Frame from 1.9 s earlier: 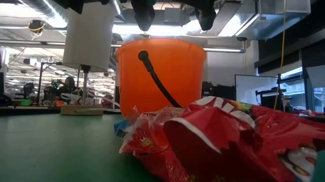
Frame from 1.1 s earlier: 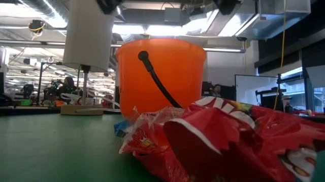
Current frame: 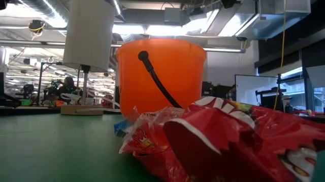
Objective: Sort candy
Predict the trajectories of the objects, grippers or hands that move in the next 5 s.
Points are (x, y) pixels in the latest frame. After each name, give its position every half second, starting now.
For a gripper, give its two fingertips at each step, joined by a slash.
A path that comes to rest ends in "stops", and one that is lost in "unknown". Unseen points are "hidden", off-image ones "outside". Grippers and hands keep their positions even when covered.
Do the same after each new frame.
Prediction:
robot's right gripper: outside outside (227, 13)/(226, 24) outside outside outside outside outside outside outside outside

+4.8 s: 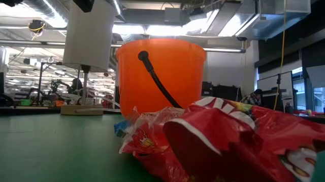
small pink wrapped candy: hidden (265, 77) hidden hidden hidden (261, 110) (235, 80) (200, 43) (182, 34) hidden hidden
robot's right gripper: outside (298, 35)/(298, 35) (244, 56)/(244, 56) (267, 98)/(265, 100) (275, 121)/(270, 122) (276, 126)/(276, 126) (243, 63)/(243, 63) (201, 28)/(201, 28) (179, 51)/(179, 51) (168, 66)/(168, 66) (167, 52)/(171, 57)

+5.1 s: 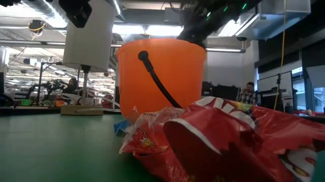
robot's right gripper: (174, 43)/(177, 49) outside outside outside outside outside outside outside outside outside outside

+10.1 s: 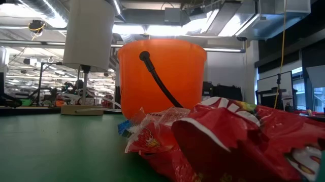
robot's right gripper: outside outside outside outside outside outside outside outside (274, 43)/(279, 47) (262, 112)/(273, 114) (262, 122)/(267, 123)

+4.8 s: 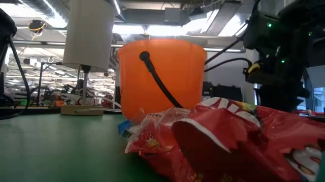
robot's right gripper: (263, 123)/(273, 124) (259, 119)/(260, 119) (210, 63)/(210, 63) (193, 42)/(193, 42) (179, 56)/(179, 56) (165, 69)/(165, 69) (162, 68)/(167, 72) (193, 31)/(197, 37) outside/(283, 5) outside outside

